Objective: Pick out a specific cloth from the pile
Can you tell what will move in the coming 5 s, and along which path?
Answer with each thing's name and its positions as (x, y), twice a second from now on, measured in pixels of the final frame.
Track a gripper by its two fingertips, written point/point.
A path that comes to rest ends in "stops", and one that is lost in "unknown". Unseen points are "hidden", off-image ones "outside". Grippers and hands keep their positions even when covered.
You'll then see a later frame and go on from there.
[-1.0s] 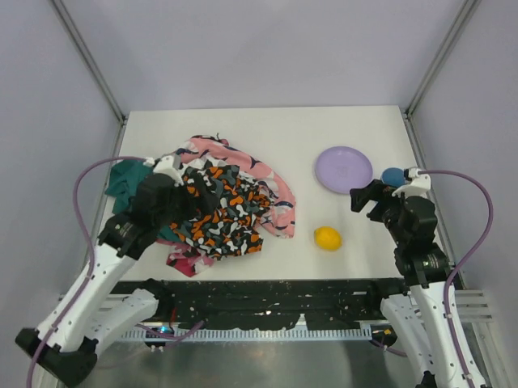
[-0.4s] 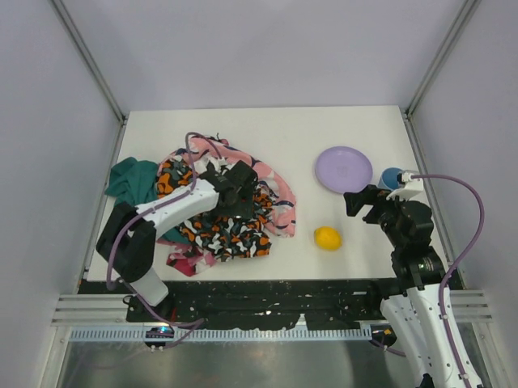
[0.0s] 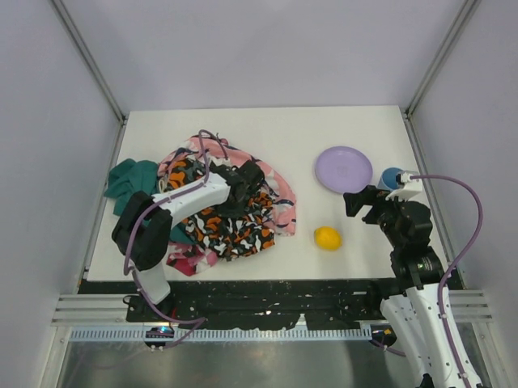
light blue cloth: hidden hidden (226, 233) (226, 229) (228, 222) (237, 187) (246, 149) (273, 134) (291, 136) (272, 113) (287, 94)
orange and black camouflage cloth: (220, 209) (215, 194) (207, 181) (204, 179) (200, 178) (188, 178) (184, 177) (189, 180) (196, 182) (199, 183) (202, 183)
left gripper: (230, 213)/(240, 214) (213, 190)/(221, 189) (188, 171)/(195, 169) (183, 175)/(190, 174) (182, 182)/(188, 181) (183, 186)/(189, 184) (181, 183)/(188, 181) (184, 189)/(191, 188) (184, 190)/(191, 188) stops
right gripper: (349, 214)/(365, 221) (302, 224)/(316, 237) (237, 237)/(249, 259) (226, 231)/(235, 247) (226, 218)/(232, 227) (229, 148)/(233, 154) (262, 66)/(265, 71) (305, 15)/(308, 21) (313, 10)/(316, 16) (311, 7)/(315, 13) (293, 22)/(296, 26)

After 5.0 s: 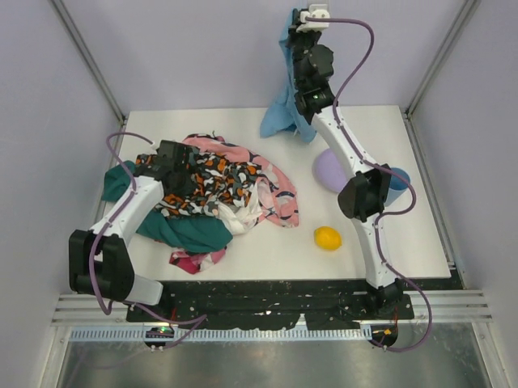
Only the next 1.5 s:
light blue cloth: (287, 93) (296, 114) stops
left gripper: (182, 193)/(192, 190) (191, 158)/(201, 186) (169, 169)/(189, 199) (158, 179)/(183, 209)
right gripper: (292, 23)/(295, 27) (285, 111)/(291, 113) (308, 111)/(324, 118) (328, 197)/(343, 204)

